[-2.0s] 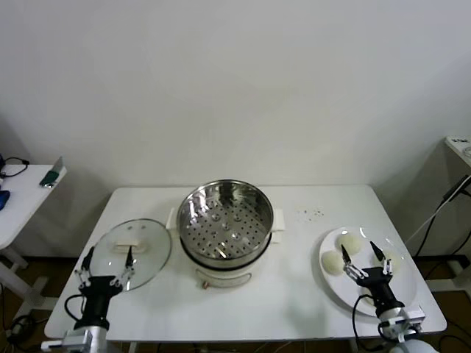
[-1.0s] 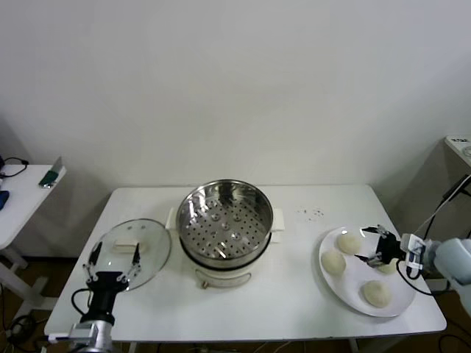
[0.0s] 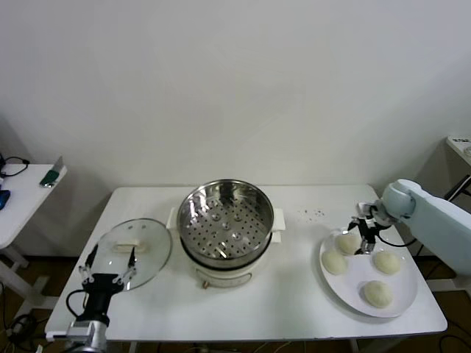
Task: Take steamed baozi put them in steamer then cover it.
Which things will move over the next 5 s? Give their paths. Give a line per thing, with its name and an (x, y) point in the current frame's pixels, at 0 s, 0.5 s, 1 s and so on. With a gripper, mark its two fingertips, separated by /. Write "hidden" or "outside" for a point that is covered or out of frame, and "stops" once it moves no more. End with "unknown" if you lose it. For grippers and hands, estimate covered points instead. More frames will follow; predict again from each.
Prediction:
white baozi: (349, 243) (349, 242) (349, 242) (351, 237) (328, 194) (276, 174) (250, 186) (234, 203) (231, 207) stops
robot's left gripper: (96, 245)/(132, 247) (99, 247)/(134, 249) (99, 249)/(134, 252) (96, 250)/(132, 252) (95, 253)/(130, 255) (99, 251)/(134, 254) (94, 253)/(130, 256) (95, 256)/(131, 258) (93, 258)/(129, 260) stops
robot's right gripper: (350, 233)/(356, 257) (349, 233)/(356, 256) (350, 234)/(357, 254) (349, 226)/(356, 245) (317, 177)/(331, 194) (255, 166)/(277, 178) (227, 191)/(251, 194) (223, 204)/(245, 205) (221, 204)/(247, 206) (233, 181)/(260, 190) (292, 179)/(308, 204)

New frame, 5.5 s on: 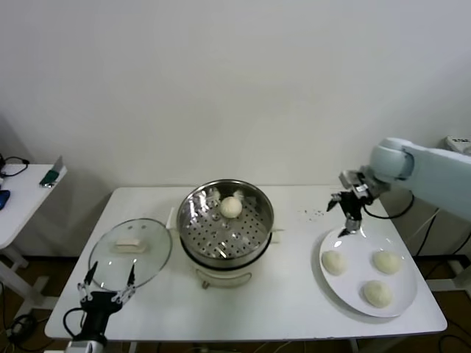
white baozi: (333, 262) (333, 262) (333, 262) (334, 259) (330, 235) (299, 188) (244, 189) (214, 206) (209, 224) (208, 228) (208, 229)
robot's left gripper: (96, 262)/(132, 264) (97, 265)/(132, 267) (96, 268)/(131, 270) (96, 269)/(131, 271) (98, 270)/(134, 271) (107, 265)/(142, 268) (105, 262)/(140, 264) (103, 262)/(138, 264) stops
robot's right gripper: (334, 221)/(344, 246) (338, 246)/(346, 271) (334, 252)/(341, 277) (335, 252)/(341, 273) (331, 220)/(337, 241) (291, 167)/(296, 188) (234, 174)/(239, 195) (213, 202)/(218, 223) (211, 216)/(216, 237) (216, 209)/(222, 233) (265, 198)/(276, 224)

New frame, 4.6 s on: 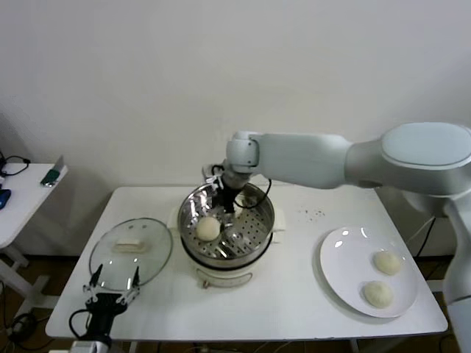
white baozi: (377, 293) (377, 293) (377, 293) (377, 293) (376, 291) (372, 280) (368, 269) (344, 254) (293, 236) (241, 218) (232, 244)
robot's left gripper: (101, 264)/(136, 266) (99, 264)/(134, 265) (93, 268)/(129, 269) (93, 272)/(129, 273) (93, 275)/(129, 276) stops
robot's right gripper: (221, 204)/(228, 229) (278, 202)/(290, 228) (338, 239)/(352, 267) (366, 271)/(380, 301) (373, 279)/(387, 308) (375, 285)/(389, 311) (372, 277)/(384, 301) (335, 218)/(353, 237) (274, 188)/(299, 197) (229, 221)/(256, 222) (222, 248)/(248, 246)

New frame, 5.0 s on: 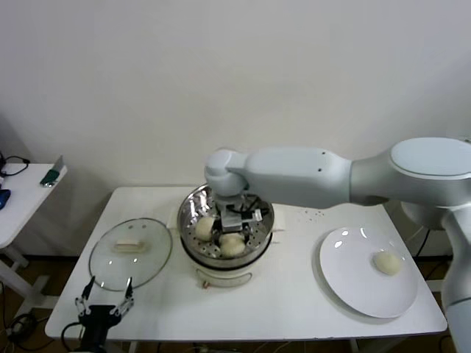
white baozi: (387, 262) (387, 262) (387, 262) (387, 262) (387, 262) (387, 262) (387, 262) (385, 259) (349, 241) (305, 219) (261, 196)
robot's left gripper: (93, 276)/(129, 276) (93, 275)/(129, 276) (92, 276)/(128, 277) (91, 276)/(128, 277) (92, 278)/(129, 279) (91, 280)/(128, 280) (92, 279)/(128, 279) (92, 279)/(128, 279) (98, 277)/(134, 278) (111, 275)/(146, 278) (114, 269)/(149, 273)
robot's right gripper: (222, 248)/(248, 246) (220, 238)/(250, 237) (256, 192)/(282, 207) (330, 199)/(344, 225) (374, 238)/(385, 265) (387, 249)/(398, 276) (386, 252)/(397, 278) (384, 252)/(393, 274) (361, 215)/(367, 236) (303, 167)/(306, 188) (260, 180)/(262, 201)

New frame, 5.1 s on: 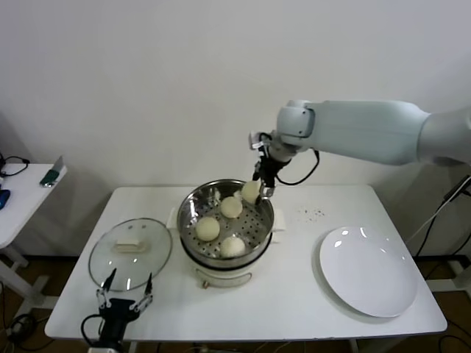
white baozi: (252, 192) (248, 214) (247, 223) stops
robot's left gripper: (115, 269)/(149, 273) (116, 266)/(150, 270) (116, 264)/(150, 268) (111, 265)/(145, 268) (106, 264)/(141, 267) (102, 260)/(138, 265) (96, 251)/(130, 262) (112, 241)/(128, 260) (123, 238)/(128, 257) (125, 231)/(128, 249) (124, 223)/(128, 241)
robot's right gripper: (256, 185)/(259, 206) (251, 206)/(255, 227) (250, 210)/(254, 234) (249, 196)/(254, 220) (254, 165)/(252, 192) (279, 155)/(265, 179) (308, 169)/(286, 187) (334, 203)/(310, 213) (349, 223)/(324, 231) (346, 227)/(322, 236) (343, 228)/(319, 236)

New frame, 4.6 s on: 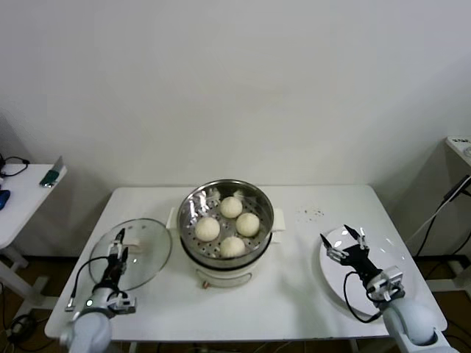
glass lid with cream handle: (130, 254) (130, 254) (130, 254) (125, 253) (130, 244) (143, 229) (157, 215) (195, 211) (227, 213) (226, 215) (225, 217)
robot's left gripper: (124, 229)/(128, 247) (125, 222)/(129, 239) (128, 223)/(130, 234) (127, 228)/(128, 230) (111, 219)/(112, 221) (87, 199)/(88, 201) (124, 177)/(125, 179) (193, 179)/(194, 181) (227, 180)/(227, 182) (226, 183)/(226, 185) (226, 186)/(226, 188)

